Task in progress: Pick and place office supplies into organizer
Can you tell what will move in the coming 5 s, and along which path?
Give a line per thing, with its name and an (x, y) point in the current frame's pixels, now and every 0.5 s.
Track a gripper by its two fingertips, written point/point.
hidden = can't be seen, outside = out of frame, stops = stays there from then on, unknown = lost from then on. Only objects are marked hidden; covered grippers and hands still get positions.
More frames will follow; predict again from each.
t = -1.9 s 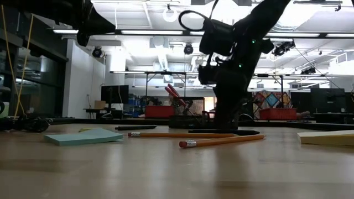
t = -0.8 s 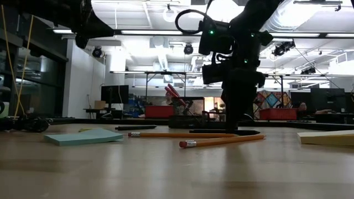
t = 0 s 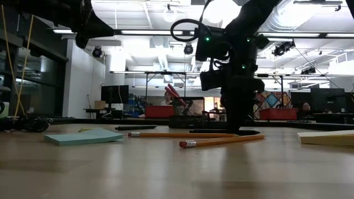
black pen: (224, 132) (223, 132) (207, 119) (193, 110) (178, 88) (160, 50) (150, 23) (149, 16) (147, 14) (147, 13) (148, 19)
robot's left gripper: (114, 34)/(114, 33) (114, 35)/(114, 33) (114, 35)/(114, 33) (114, 35)/(114, 34) (114, 34)/(114, 32) (121, 26)/(120, 16) (125, 11)/outside (130, 11)/outside (142, 16)/(140, 2) (149, 7)/outside (149, 4)/(149, 2)
robot's right gripper: (232, 136)/(231, 136) (230, 135)/(230, 135) (209, 120)/(209, 121) (195, 114)/(195, 114) (182, 92)/(182, 93) (160, 53)/(160, 53) (151, 21)/(151, 22) (150, 18)/(150, 18) stops

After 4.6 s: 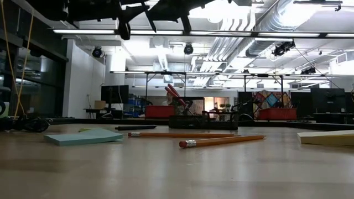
black pen: (147, 13) (148, 20) (149, 28) (169, 44) (186, 62) (192, 78) (196, 92) (192, 100) (190, 107) stops
robot's left gripper: (150, 6)/(149, 0) (149, 4)/(149, 2) (150, 16)/(149, 14) (169, 32)/(169, 30) (189, 58)/(190, 57) (193, 71)/(194, 71) (198, 71)/(200, 69) (200, 70)/(202, 66) (205, 60)/(204, 57) (202, 63)/(201, 61) (176, 64)/(176, 63)
robot's right gripper: (149, 16)/(149, 16) (148, 16)/(150, 18) (159, 40)/(164, 47) (194, 65)/(198, 73) (206, 57)/(210, 65) (211, 62)/(215, 70) (212, 65)/(216, 72) (212, 65)/(216, 71) (215, 62)/(218, 70) (254, 62)/(252, 73) (283, 78)/(275, 87)

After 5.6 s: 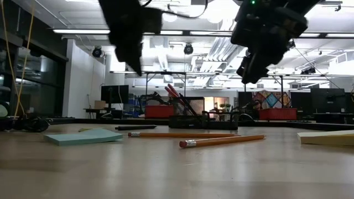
black pen: (136, 128) (136, 128) (136, 128) (136, 128) (136, 128) (136, 128) (137, 128) (142, 128) (148, 128) (152, 129) (154, 129)
robot's left gripper: (140, 76)/(140, 76) (130, 87)/(130, 87) (133, 99)/(136, 99) (141, 117)/(147, 115) (139, 119)/(144, 119) (137, 126)/(142, 126) (137, 127)/(142, 127) (140, 125)/(144, 125) (146, 125)/(150, 126) (145, 127)/(149, 128) (155, 118)/(157, 119)
robot's right gripper: (248, 76)/(244, 83) (223, 63)/(222, 70) (214, 56)/(212, 63) (215, 55)/(213, 62) (215, 57)/(213, 64) (216, 57)/(214, 63) (216, 56)/(214, 63) (212, 60)/(213, 68) (217, 60)/(217, 69) (222, 66)/(223, 74) (222, 68)/(223, 76)

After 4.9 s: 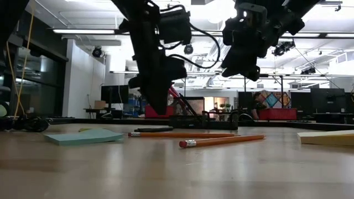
robot's left gripper: (160, 115)/(163, 116) (147, 122)/(149, 123) (145, 130)/(146, 131) (150, 124)/(152, 125) (160, 119)/(161, 119) (154, 123)/(158, 126) (150, 125)/(153, 129) (148, 130)/(152, 134) (147, 138)/(148, 140) (148, 137)/(148, 138) (153, 127)/(153, 127)
robot's right gripper: (222, 68)/(223, 76) (223, 68)/(224, 76) (225, 67)/(225, 75) (231, 74)/(232, 81) (235, 75)/(236, 83) (235, 75)/(237, 83) stops

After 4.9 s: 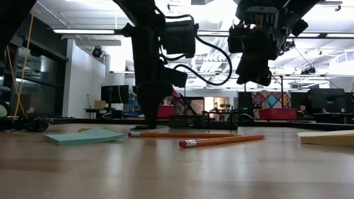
robot's left gripper: (152, 128)/(153, 128) (143, 123)/(143, 123) (134, 102)/(131, 102) (135, 103)/(131, 103) (131, 114)/(130, 115) (126, 124)/(126, 125) (131, 128)/(131, 129) (129, 135)/(129, 136) (128, 133)/(128, 134) (130, 125)/(130, 125) (170, 77)/(170, 77)
robot's right gripper: (238, 75)/(238, 83) (263, 86)/(262, 94) (251, 76)/(250, 85) (236, 57)/(234, 67) (239, 42)/(234, 54) (236, 42)/(231, 53) (236, 42)/(231, 53) (235, 42)/(230, 53) (233, 43)/(228, 53) (230, 48)/(226, 57) (231, 55)/(227, 65)

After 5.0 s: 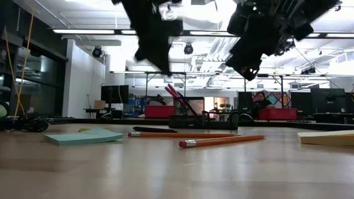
black pen: (155, 130) (155, 130) (155, 130) (155, 130) (155, 130) (155, 130) (155, 130) (147, 130) (147, 110) (154, 88) (168, 64)
robot's left gripper: (170, 77)/(170, 77) outside outside outside outside outside outside outside outside outside outside
robot's right gripper: (231, 55)/(227, 65) (208, 59)/(208, 69) (140, 87)/(147, 95) (151, 99)/(164, 104) (148, 120)/(160, 123) (149, 128)/(160, 129) (152, 138)/(161, 137) (147, 141)/(148, 142) (144, 108)/(145, 108) (153, 86)/(153, 86) (168, 63)/(168, 63)

